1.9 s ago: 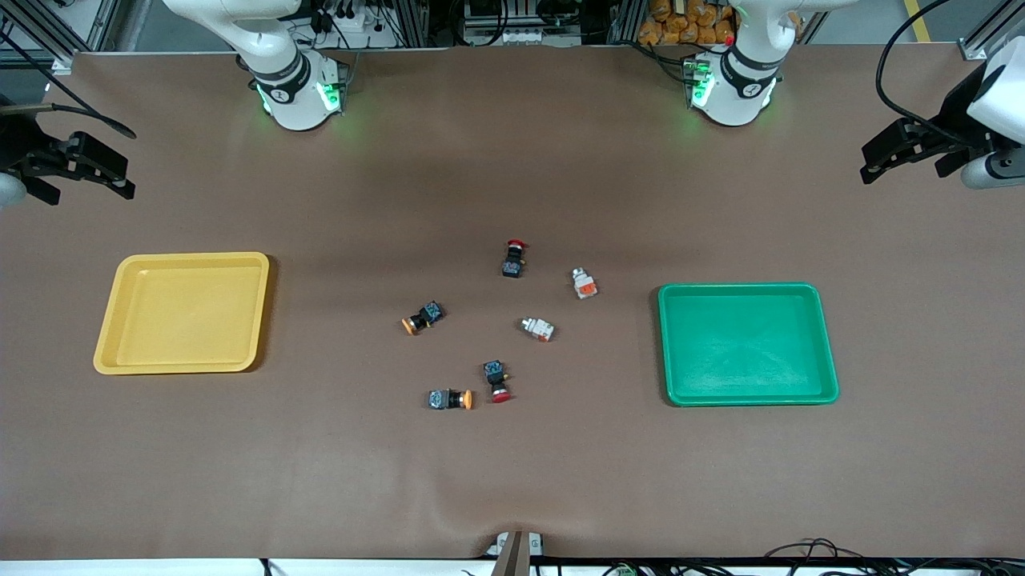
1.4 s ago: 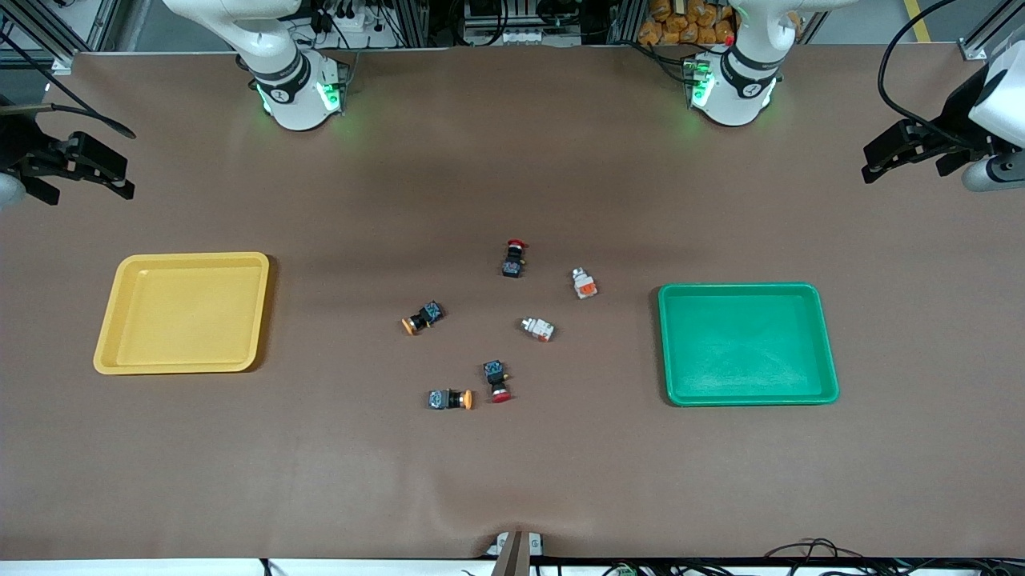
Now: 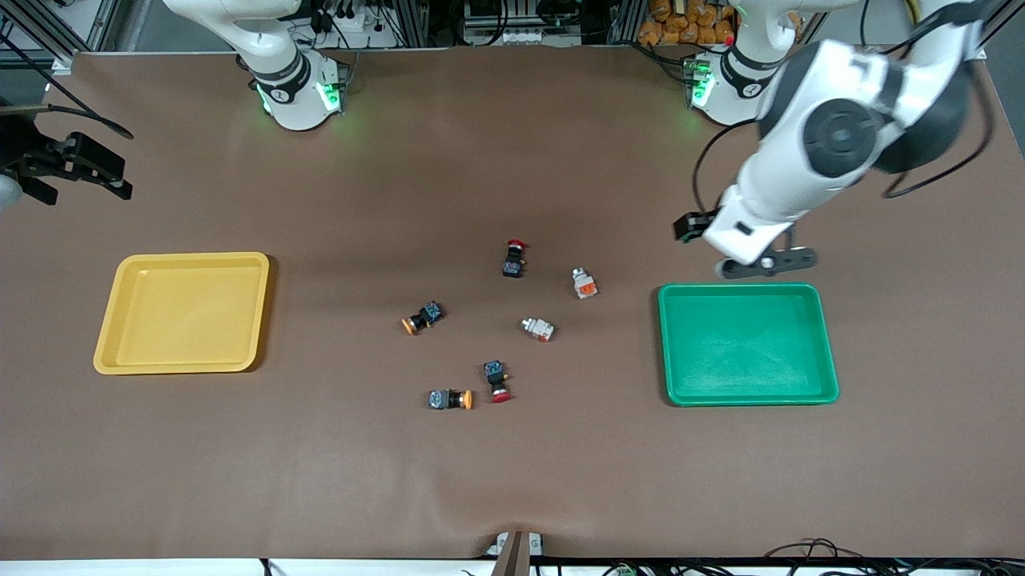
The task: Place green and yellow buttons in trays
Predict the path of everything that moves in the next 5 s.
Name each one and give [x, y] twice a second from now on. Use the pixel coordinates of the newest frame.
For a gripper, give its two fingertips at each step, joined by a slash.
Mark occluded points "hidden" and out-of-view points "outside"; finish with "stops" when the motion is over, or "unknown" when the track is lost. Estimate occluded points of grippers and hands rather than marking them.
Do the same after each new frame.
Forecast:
white button with orange block: [585, 283] [585, 283] [585, 283] [585, 283] [598, 291] [618, 301] [713, 318] [775, 340] [784, 356] stops
robot's left gripper: [687, 239]/[740, 230] [613, 250]/[658, 240] [580, 268]/[616, 253] [569, 284]/[600, 268] [572, 287]/[589, 279] [602, 305]/[617, 297] [717, 326]/[736, 320] [772, 338]/[791, 332] [769, 354]/[806, 343] [697, 351]/[735, 334] [586, 334]/[616, 305]
robot's right gripper: [59, 199]/[128, 193] [57, 199]/[125, 194] [56, 199]/[125, 194] [56, 199]/[125, 194] [69, 210]/[136, 204] [132, 272]/[189, 267] [137, 284]/[194, 287] [244, 299]/[291, 319] [310, 306]/[347, 335] [379, 309]/[411, 339] [390, 309]/[419, 340]

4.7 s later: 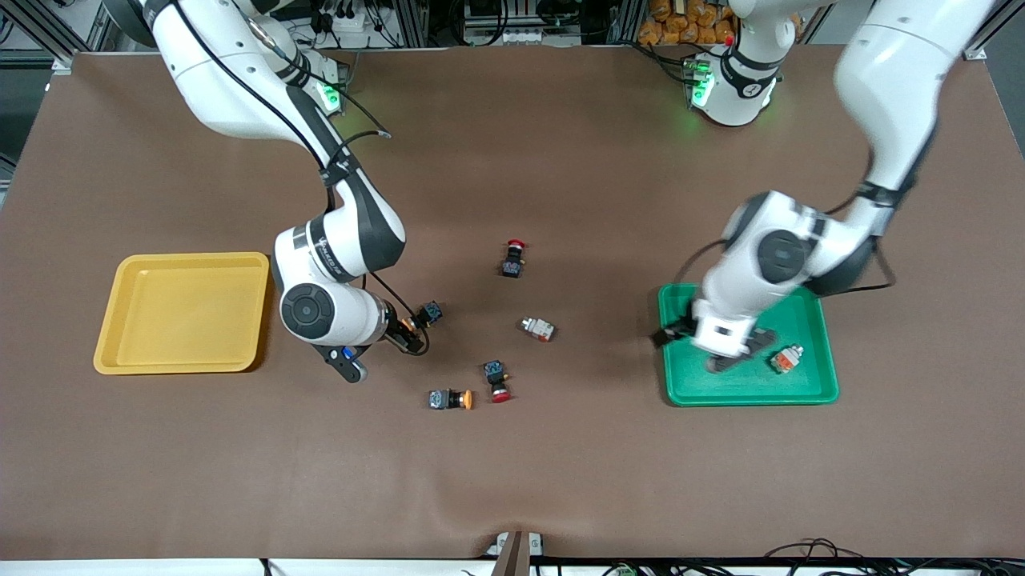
white button with orange block: [538, 328] [538, 328] [538, 328] [538, 328] [543, 329] [595, 337] [685, 337] [740, 337] [751, 337] stops
yellow-capped black button: [423, 317] [423, 317] [423, 317] [416, 315] [345, 310] [243, 308] [162, 298] [156, 297] [161, 299] [165, 301] hidden
robot's left gripper: [659, 344]/[696, 324] [563, 332]/[592, 302] [542, 333]/[566, 301] [532, 341]/[553, 308] [540, 343]/[550, 326] [594, 357]/[604, 346] [688, 356]/[702, 347] [724, 356]/[749, 344] [762, 361]/[810, 343] [848, 293]/[912, 275] [889, 235]/[960, 223]
robot's right gripper: [383, 307]/[415, 337] [398, 308]/[427, 338] [403, 307]/[429, 335] [414, 312]/[426, 324] [340, 311]/[354, 320] [239, 312]/[254, 318] [156, 302]/[173, 303] [152, 305]/[167, 304] [149, 306]/[180, 306] [176, 302]/[210, 312] [256, 305]/[289, 328]

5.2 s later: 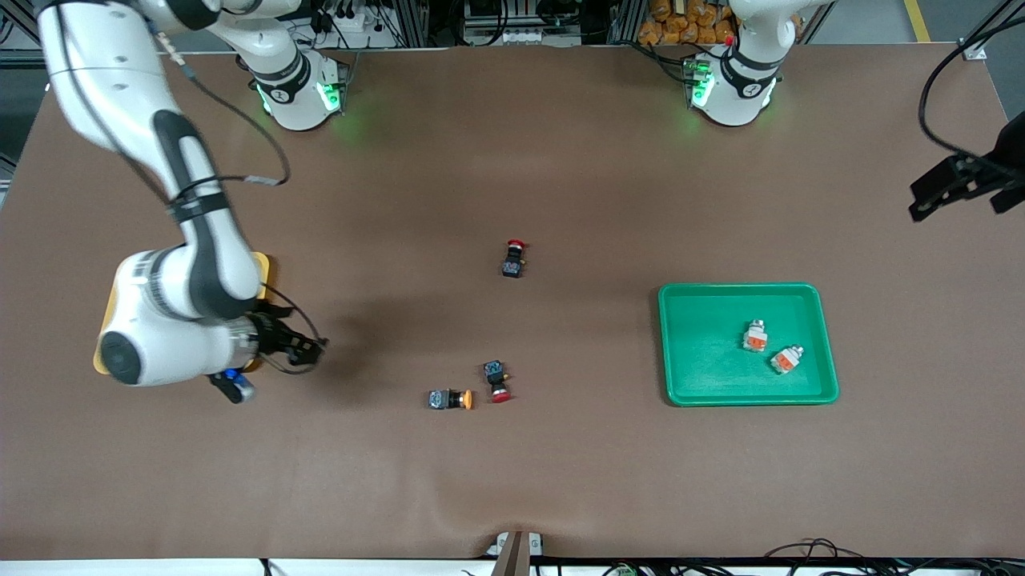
yellow-capped black button: [450, 400] [450, 400] [450, 400] [450, 400] [442, 395] [431, 387] [397, 363] [308, 320] [240, 303] [216, 304] [214, 304]
robot's left gripper: [916, 216]/[991, 207] [917, 181]/[993, 174] [928, 175]/[1004, 168] [926, 175]/[1002, 168] [923, 174]/[998, 168] [919, 170]/[993, 163] [918, 167]/[993, 160] [920, 166]/[995, 159] [924, 163]/[1000, 157] [932, 152]/[1009, 145] [929, 152]/[1006, 145]
robot's right gripper: [293, 312]/[324, 341] [364, 354]/[378, 394] [411, 386]/[411, 429] [443, 384]/[443, 426] [448, 385]/[449, 421] [449, 386]/[451, 404] [392, 352]/[400, 369] [296, 313]/[310, 327] [214, 292]/[232, 301] [205, 303]/[222, 307] [207, 300]/[224, 301]

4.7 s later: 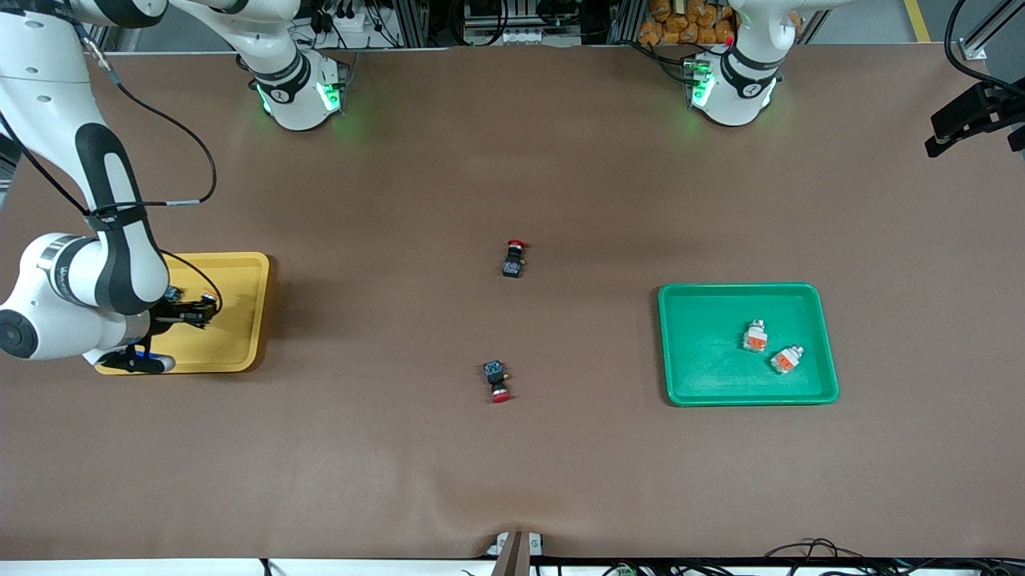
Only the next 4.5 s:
robot's right gripper: [197, 306]/[214, 308] [209, 300]/[225, 301] [188, 313]/[228, 314] [152, 333]/[198, 331] [125, 319]/[181, 317] [80, 243]/[146, 239] [76, 214]/[143, 211] [66, 205]/[135, 198] [57, 209]/[129, 199] [58, 210]/[130, 200]

